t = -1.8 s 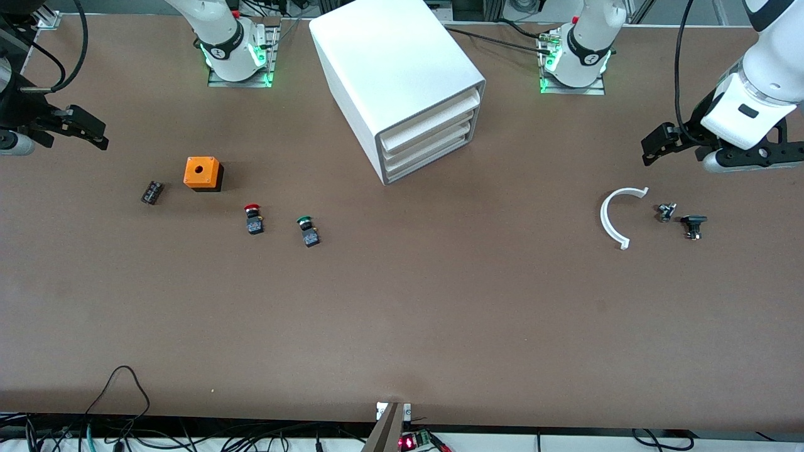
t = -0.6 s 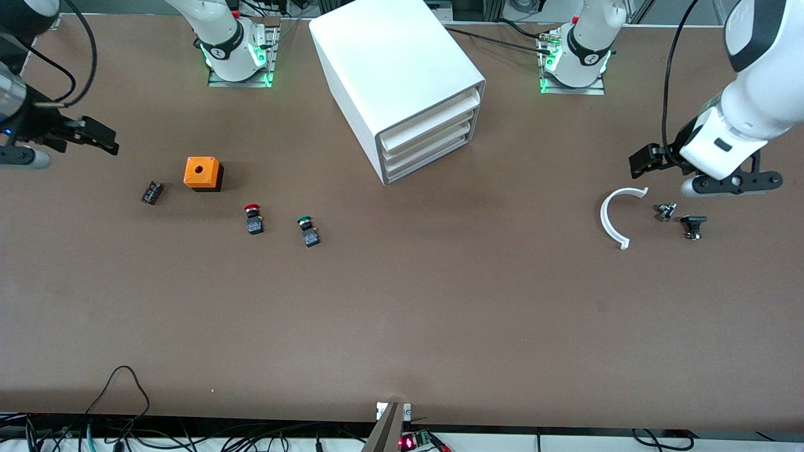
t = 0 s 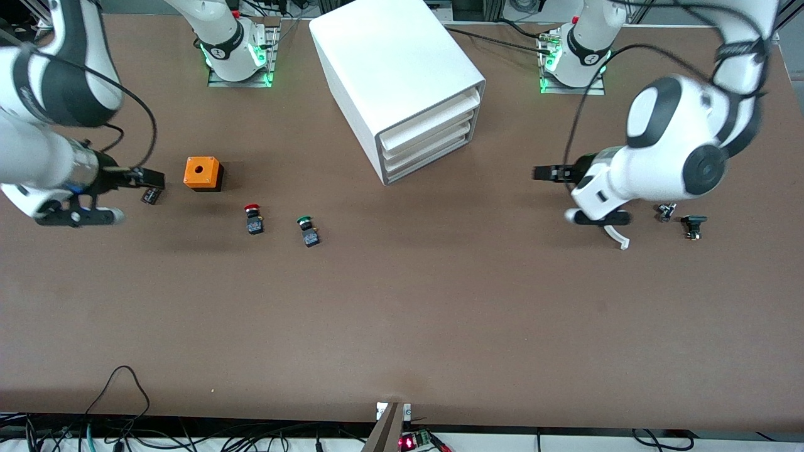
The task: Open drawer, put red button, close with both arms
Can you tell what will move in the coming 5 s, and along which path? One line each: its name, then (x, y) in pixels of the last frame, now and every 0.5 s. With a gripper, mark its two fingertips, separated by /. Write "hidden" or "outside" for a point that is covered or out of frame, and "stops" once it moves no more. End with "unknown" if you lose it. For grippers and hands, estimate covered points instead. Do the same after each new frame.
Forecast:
red push button: (254, 220) (254, 220) (254, 220) (255, 218) (256, 217) (256, 216) (256, 216) (298, 218) (369, 198) (426, 172) (437, 169)
white plastic drawer: (410, 108) (410, 108) (410, 108) (423, 128) (437, 149) (446, 163) stops
robot's left gripper: (539, 174)/(574, 176) (443, 146)/(465, 149) (435, 127)/(455, 132) (438, 125)/(445, 128) (473, 176)/(477, 177) (490, 200)/(507, 204) (574, 218)/(600, 225) (677, 171)/(723, 180) stops
robot's right gripper: (116, 183)/(159, 183) (168, 224)/(208, 220) (223, 240)/(257, 235) (233, 237)/(265, 228) (243, 231)/(273, 221) (250, 229)/(264, 223) (250, 235)/(263, 228) (281, 236)/(295, 224) (381, 203)/(390, 187) (445, 182)/(446, 166) (448, 174)/(446, 159)

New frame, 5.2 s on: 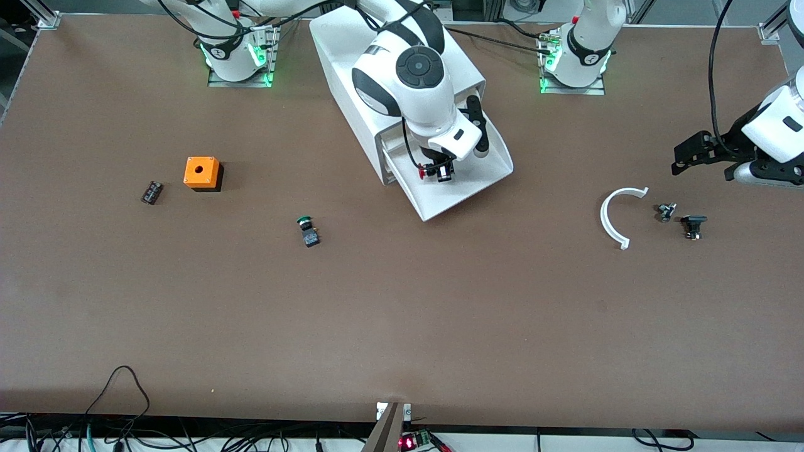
red push button: (435, 171) (438, 169) (441, 167) (441, 166) (441, 166) (440, 165) (427, 147) hidden hidden hidden hidden
white plastic drawer: (446, 163) (446, 163) (446, 163) (446, 163) (446, 163) (445, 162) (429, 139) (410, 108) stops
robot's left gripper: (675, 171)/(724, 176) (678, 172)/(728, 177) (673, 176)/(724, 180) (604, 215)/(648, 212) (509, 231)/(543, 221) (480, 216)/(513, 206) (447, 183)/(480, 179) (427, 156)/(460, 155) (460, 190)/(494, 184) (583, 200)/(625, 194) (663, 145)/(712, 141)
robot's right gripper: (445, 178)/(443, 163) (448, 175)/(445, 161) (451, 185)/(446, 155) (372, 228)/(395, 191) (270, 233)/(315, 224) (151, 210)/(198, 220) (82, 192)/(130, 204) (66, 180)/(115, 183) (68, 168)/(116, 172) (71, 164)/(119, 167) (66, 162)/(114, 165)

